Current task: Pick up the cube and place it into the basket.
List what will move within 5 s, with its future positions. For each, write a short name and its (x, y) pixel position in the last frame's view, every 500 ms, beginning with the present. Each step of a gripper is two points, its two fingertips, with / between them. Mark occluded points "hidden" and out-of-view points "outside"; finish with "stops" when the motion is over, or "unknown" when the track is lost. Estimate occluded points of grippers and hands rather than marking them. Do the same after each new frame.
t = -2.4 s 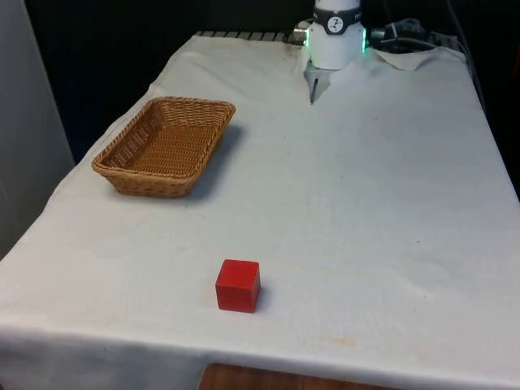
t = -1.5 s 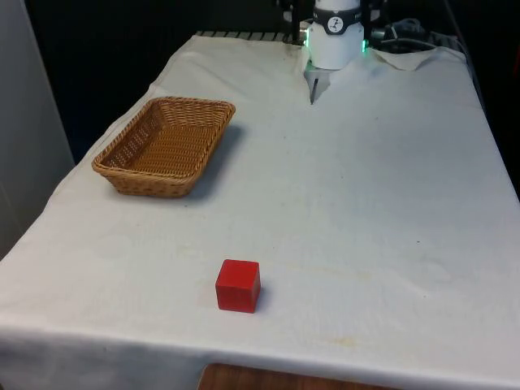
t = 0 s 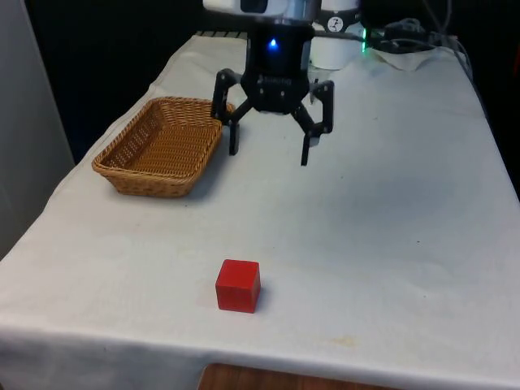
red cube: (238, 286) (238, 286) (238, 286) (238, 286) (238, 286) (238, 286) (238, 286) (237, 286) (232, 271) (222, 245) (211, 220)
robot gripper: (233, 154)/(304, 165) (211, 187)/(281, 201) (190, 220)/(258, 237) (187, 242)/(255, 259) (192, 258)/(260, 275) (202, 272)/(269, 287) (206, 278)/(267, 291) (213, 284)/(260, 295) (212, 270)/(251, 281) (202, 244)/(242, 255) (191, 219)/(232, 230)

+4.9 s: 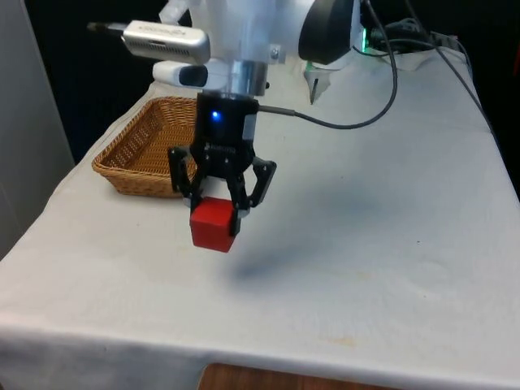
red cube: (214, 224) (206, 205) (201, 188) (198, 163) (200, 134) (201, 111) (194, 98) (182, 105) (170, 116) (165, 126) (169, 133)
robot gripper: (193, 223)/(234, 234) (187, 205)/(226, 216) (184, 188)/(221, 197) (181, 163)/(217, 172) (183, 135)/(218, 142) (185, 112)/(218, 118) (179, 99)/(210, 105) (167, 105)/(197, 111) (156, 115)/(184, 122) (152, 124)/(179, 132) (152, 127)/(182, 134)

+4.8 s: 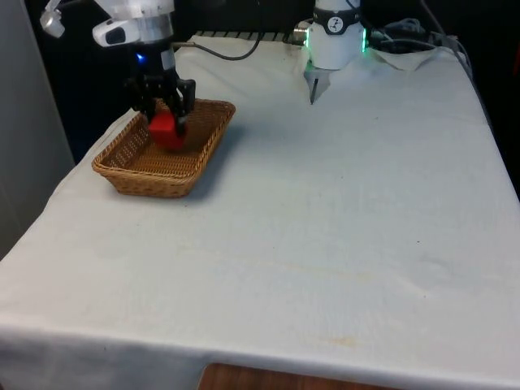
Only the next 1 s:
red cube: (167, 131) (171, 136) (175, 141)
robot gripper: (154, 128)/(181, 136) (149, 125)/(184, 131) (144, 122)/(187, 127)

